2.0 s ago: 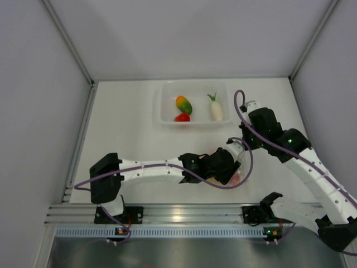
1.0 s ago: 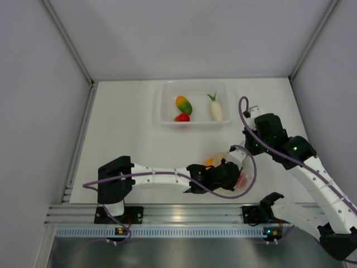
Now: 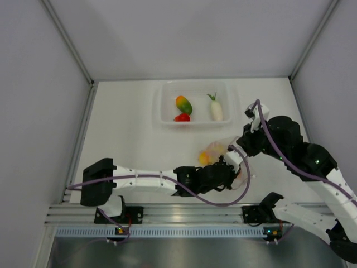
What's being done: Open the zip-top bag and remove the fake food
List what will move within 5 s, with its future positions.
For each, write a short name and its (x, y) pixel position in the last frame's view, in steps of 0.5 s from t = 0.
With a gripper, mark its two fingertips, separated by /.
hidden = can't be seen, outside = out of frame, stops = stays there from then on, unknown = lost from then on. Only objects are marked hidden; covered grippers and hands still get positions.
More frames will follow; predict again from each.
clear zip-top bag: (225, 162) (222, 166) (224, 161) (224, 161) (224, 162) (222, 161) (224, 158) (225, 159) (224, 163) (220, 167) (216, 170)
pink peach: (233, 173) (223, 173) (225, 172) (228, 170) (231, 170) (233, 167) (235, 165) (235, 165) (228, 170) (224, 173) (221, 174)
yellow pear: (216, 152) (222, 155) (222, 151) (220, 151) (220, 149) (216, 149) (218, 148) (221, 147) (221, 152) (220, 157) (218, 161)
orange fruit: (205, 158) (212, 157) (210, 150) (209, 150) (209, 149) (204, 150) (206, 151) (209, 151) (210, 150) hidden hidden
green lettuce: hidden (238, 163) (239, 161) (237, 156) (234, 151) (231, 148) (232, 144) (234, 145) (238, 158) (235, 166) (231, 172)
robot's left gripper: (239, 171)/(239, 171) (222, 160)/(222, 160) (230, 168)/(230, 168) (229, 171)/(233, 176) (229, 167)/(238, 178) (225, 160)/(238, 172) (226, 157)/(238, 168) (229, 157)/(239, 166) (223, 167)/(231, 178) (219, 172)/(227, 183) (212, 170)/(220, 182)
robot's right gripper: (236, 141)/(236, 141) (221, 155)/(221, 155) (231, 143)/(231, 143) (228, 146)/(228, 146) (226, 152)/(226, 152) (221, 156)/(221, 156) (220, 159)/(220, 159) (222, 157)/(222, 157) (225, 147)/(225, 147) (225, 147)/(225, 147) (220, 150)/(220, 150)

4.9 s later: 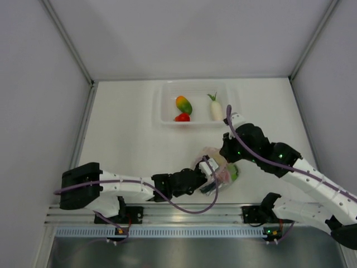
clear zip-top bag: (216, 170) (214, 169) (212, 167) (209, 165) (201, 166) (197, 166) (197, 164) (198, 163) (195, 160) stops
pink peach: (221, 175) (219, 172) (217, 169) (215, 166) (207, 167) (202, 160) (199, 155) (195, 152) (190, 148) (187, 153) (186, 157)
yellow pear: (219, 161) (215, 158) (212, 154) (209, 151) (202, 157) (196, 160) (198, 158) (203, 156) (205, 153) (203, 152) (202, 151)
orange fruit: hidden hidden hidden hidden (194, 171) hidden hidden hidden (199, 159) stops
green lettuce: (231, 172) (229, 171) (227, 170) (225, 169) (218, 172) (214, 173) (215, 173) (217, 173) hidden hidden hidden
robot's left gripper: (213, 171)/(221, 182) (206, 166)/(216, 176) (205, 161)/(216, 170) (209, 165)/(220, 174) (200, 165)/(210, 174) (193, 161)/(206, 167) (198, 156)/(211, 161) (190, 149)/(203, 151) (178, 149)/(190, 147) (181, 155)/(192, 155) (178, 156)/(187, 160)
robot's right gripper: (222, 151)/(222, 151) (215, 154)/(215, 154) (220, 160)/(220, 160) (223, 152)/(223, 152) (216, 150)/(216, 150) (210, 157)/(210, 157) (207, 157)/(207, 157) (204, 160)/(204, 160) (203, 157)/(203, 157) (204, 155)/(204, 155) (212, 150)/(212, 150)

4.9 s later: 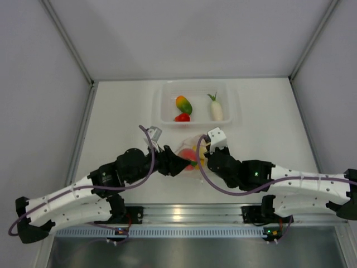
clear zip-top bag: (197, 159) (197, 161) (205, 163) (208, 163) (208, 161) (202, 159) (194, 162) (195, 160) (196, 160) (197, 161) (200, 162)
pink peach: (187, 159) (176, 139) (174, 114) (174, 112) stops
yellow pear: (201, 151) (204, 149) (208, 150) (209, 151) (209, 150) (204, 153) (193, 166) (197, 164) (199, 163) (200, 164) (203, 164)
orange fruit: (200, 161) (200, 161) (204, 162) (205, 162) (206, 162) (200, 164) (187, 174) (186, 167) (188, 164) (190, 167) (191, 169)
green lettuce: hidden hidden (222, 160) (222, 160) (223, 160) (219, 166) (202, 182) (201, 183) (201, 183) (203, 183) (204, 183)
yellow-orange oblong fake food: hidden hidden (205, 147) (205, 147) (204, 146) (197, 155) (181, 178) (185, 175) (187, 175) (185, 178) (186, 179)
robot's left gripper: (180, 158)/(189, 161) (166, 137)/(178, 138) (162, 112)/(174, 109) (170, 102)/(182, 101) (168, 94)/(185, 93) (173, 106)/(182, 114) (202, 130)/(208, 143) (211, 148)/(214, 153) (207, 142)/(209, 144) (210, 161)/(211, 163) (210, 159)/(211, 162)
robot's right gripper: (210, 150)/(211, 150) (213, 154)/(213, 154) (220, 153)/(220, 153) (219, 155)/(219, 155) (219, 151)/(219, 151) (208, 143)/(208, 143) (205, 137)/(205, 137) (209, 142)/(209, 142) (214, 140)/(214, 140) (217, 142)/(217, 142) (225, 147)/(225, 147)

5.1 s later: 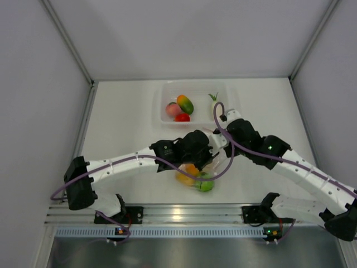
clear zip-top bag: (201, 162) (201, 164) (201, 166) (203, 167) (205, 168) stops
yellow pear: (203, 164) (203, 166) (203, 169) (204, 170) (206, 170) (208, 170) (209, 170) (210, 170) (211, 169) (215, 169) (212, 164)
orange fruit: (191, 170) (191, 174) (191, 179) (191, 180) (192, 181) (190, 182) (191, 181) (192, 180) (194, 178) (198, 182) (201, 181)
green lettuce: (205, 183) (206, 185) (208, 188) (208, 188) (208, 187) (208, 188) (206, 190) (205, 192) (209, 190) (213, 193) (212, 193)
yellow-orange oblong fake food: (186, 179) (187, 182) (189, 185) (190, 186) (190, 186) (187, 185) (188, 184) (189, 183) (191, 183) (194, 188) (194, 186)
robot's left gripper: (209, 158)/(210, 161) (207, 153)/(207, 153) (206, 168)/(206, 168) (200, 166)/(204, 171) (195, 161)/(203, 171) (197, 162)/(206, 176) (200, 164)/(209, 177) (199, 165)/(208, 177) (201, 164)/(210, 177) (204, 164)/(212, 178) (200, 160)/(208, 175)
robot's right gripper: (224, 147)/(224, 147) (214, 154)/(214, 154) (221, 144)/(221, 144) (222, 143)/(222, 143) (221, 149)/(221, 149) (226, 151)/(226, 151) (231, 152)/(231, 152) (227, 150)/(227, 150) (217, 141)/(217, 141) (219, 136)/(219, 136) (211, 141)/(211, 141)

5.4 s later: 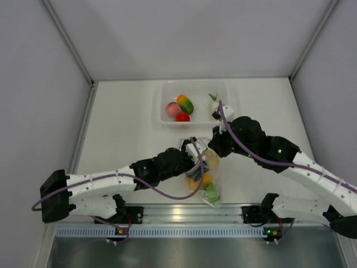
clear zip-top bag: (203, 170) (202, 163) (202, 159) (198, 158) (196, 159) (190, 163) (198, 165) (204, 167) (204, 172) (203, 170) (201, 168)
yellow pear: (210, 160) (208, 154) (207, 150) (206, 148) (204, 153) (199, 159) (207, 166) (214, 170) (208, 161) (209, 157) (206, 147)
orange fruit: (204, 179) (206, 169) (203, 164) (196, 158) (191, 160) (186, 164) (192, 168) (196, 170) (204, 181) (203, 177) (202, 175)
green lettuce: (211, 194) (214, 181) (210, 179) (205, 177) (197, 178) (197, 179) (208, 184) (218, 189) (215, 194) (212, 191) (210, 189)
yellow-orange oblong fake food: (195, 185) (197, 174) (198, 170) (193, 168) (185, 169) (182, 174) (193, 179) (202, 183) (197, 189) (195, 186) (193, 184)
robot's left gripper: (199, 154)/(209, 167) (195, 146)/(207, 157) (192, 146)/(205, 156) (192, 145)/(206, 155) (196, 151)/(207, 162) (190, 155)/(200, 167) (202, 161)/(209, 176) (206, 163)/(211, 179) (200, 154)/(208, 170) (200, 150)/(208, 165) (196, 142)/(208, 155)
robot's right gripper: (208, 144)/(208, 144) (209, 143)/(209, 143) (214, 141)/(214, 141) (214, 145)/(214, 145) (213, 138)/(213, 138) (205, 140)/(206, 140) (205, 143)/(205, 142) (207, 137)/(207, 137) (207, 137)/(207, 137) (211, 135)/(211, 135) (213, 135)/(213, 135)

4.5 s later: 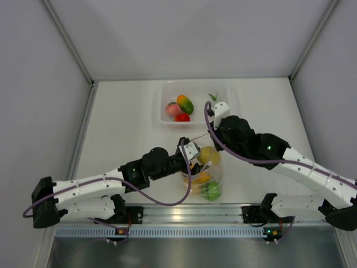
clear zip-top bag: (202, 170) (201, 168) (199, 163) (194, 165) (194, 167) (193, 169) (195, 161) (197, 154) (199, 150) (201, 145) (199, 150)
yellow pear: (209, 156) (206, 146) (202, 141) (198, 143) (196, 144) (194, 146) (195, 138) (196, 131) (198, 127) (196, 125) (195, 132)
orange fruit: (202, 177) (202, 175) (201, 169) (196, 173) (195, 174) (195, 175) (196, 168) (198, 161) (202, 152) (206, 144) (204, 151)
green lettuce: (211, 191) (210, 189) (206, 184) (201, 187) (201, 188) (201, 189) (203, 181) (205, 174) (207, 169) (210, 163) (209, 168)
yellow-orange oblong fake food: (195, 186) (192, 184) (191, 177) (187, 180) (186, 181) (184, 182) (188, 175) (192, 167) (192, 160) (195, 155) (193, 162)
robot's left gripper: (200, 150)/(208, 165) (196, 141)/(207, 154) (192, 137)/(205, 148) (188, 141)/(202, 151) (184, 143)/(196, 153) (185, 144)/(197, 154) (184, 144)/(196, 154) (187, 129)/(201, 137) (187, 128)/(202, 133) (187, 127)/(202, 130) (186, 134)/(199, 137)
robot's right gripper: (212, 134)/(212, 134) (213, 135)/(213, 135) (218, 134)/(218, 134) (213, 133)/(213, 133) (207, 136)/(207, 136) (207, 137)/(207, 137) (206, 136)/(206, 136) (208, 118)/(208, 118) (212, 127)/(212, 127) (216, 128)/(216, 128) (212, 126)/(212, 126)

